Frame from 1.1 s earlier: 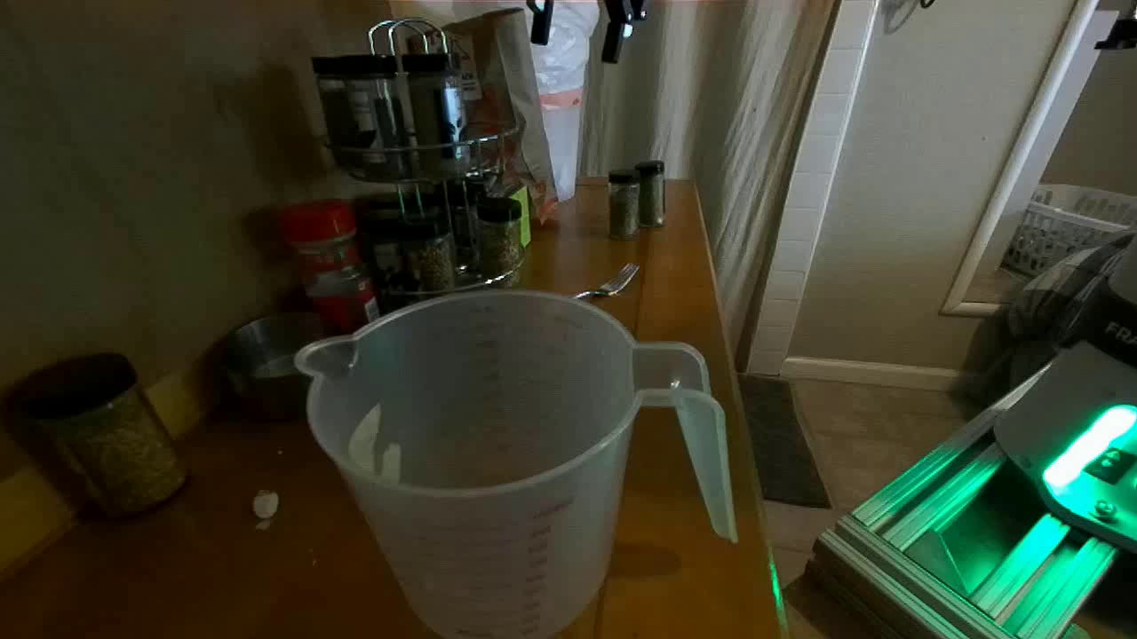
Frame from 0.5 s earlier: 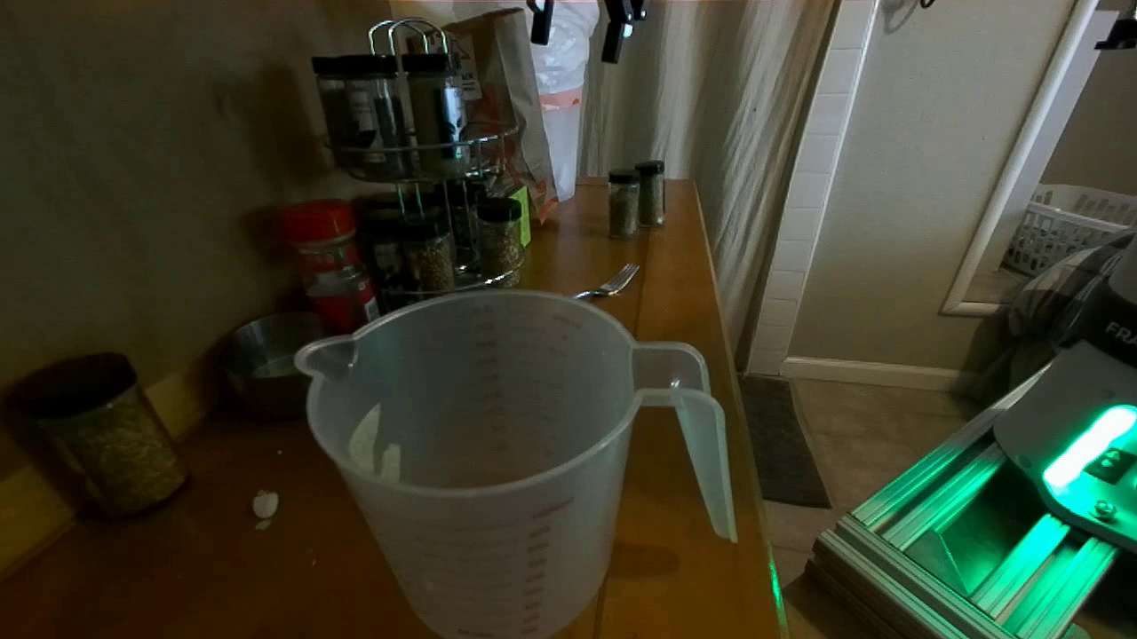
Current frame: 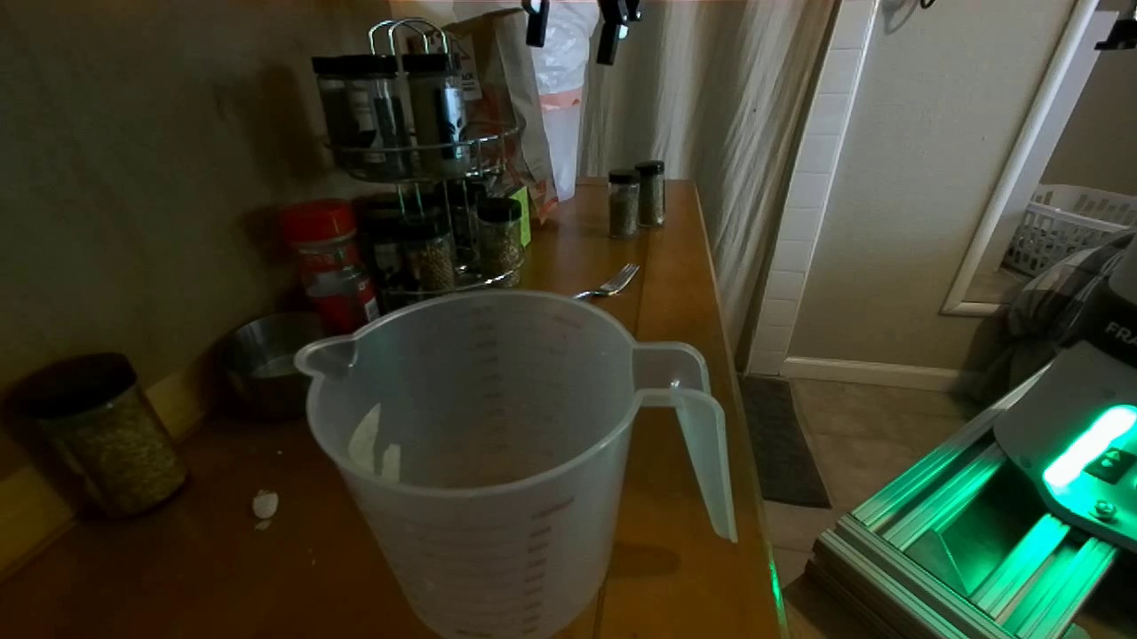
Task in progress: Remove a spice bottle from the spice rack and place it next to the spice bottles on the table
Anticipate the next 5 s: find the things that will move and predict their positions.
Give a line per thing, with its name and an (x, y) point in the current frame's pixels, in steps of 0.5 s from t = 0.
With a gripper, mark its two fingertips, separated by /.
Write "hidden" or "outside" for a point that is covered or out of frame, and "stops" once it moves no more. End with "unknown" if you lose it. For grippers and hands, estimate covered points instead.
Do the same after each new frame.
spice bottle with black lid and label: (437, 114) (437, 114) (437, 114) (437, 114) (437, 114) (437, 114) (437, 114) (437, 114) (437, 114) (438, 112) (426, 89)
gripper: (603, 63)/(539, 48) (588, 61)/(529, 45) (575, 39)/(515, 30) (563, 26)/(505, 13) (556, 41)/(502, 30) (539, 45)/(490, 32) (493, 65)/(440, 54) (467, 100)/(411, 95) (460, 98)/(407, 98) (452, 102)/(419, 106) (429, 80)/(403, 87)

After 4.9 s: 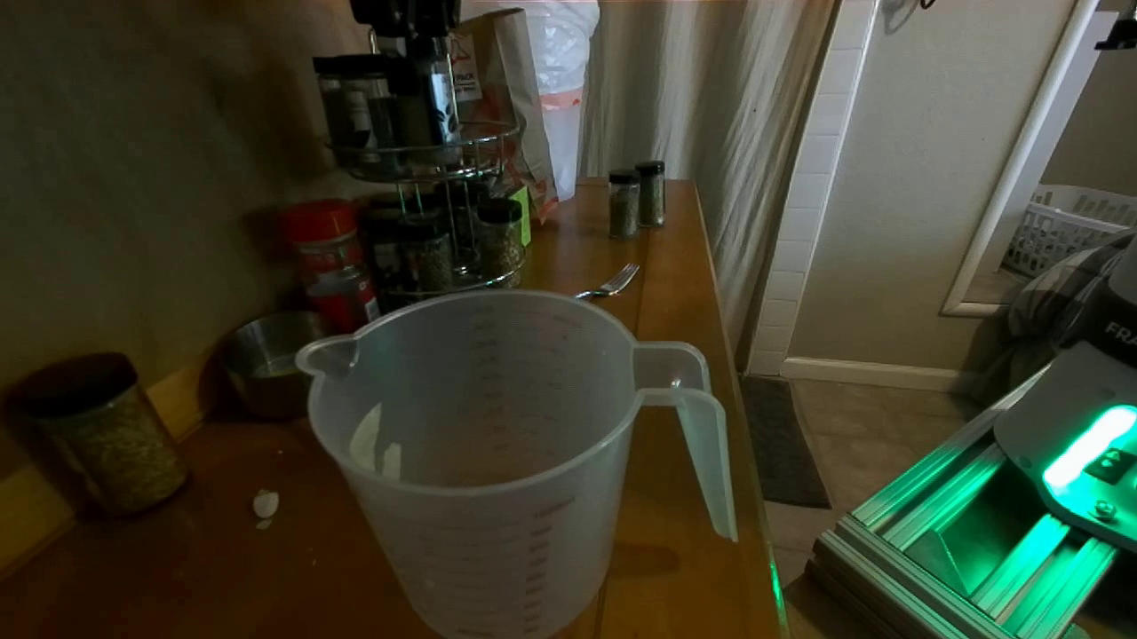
spice bottle with black lid and label: (423, 98) (447, 33) (519, 2) (542, 10) (565, 18) (613, 95) (627, 137) (606, 166) (579, 193) (584, 202) (588, 210)
gripper: (432, 87)/(406, 94) (451, 3)/(422, 8) outside outside outside (625, 85)/(597, 91) (638, 129)/(612, 136) (614, 167)/(594, 175) (583, 183)/(569, 192) (584, 189)/(570, 197) (591, 198)/(577, 206)

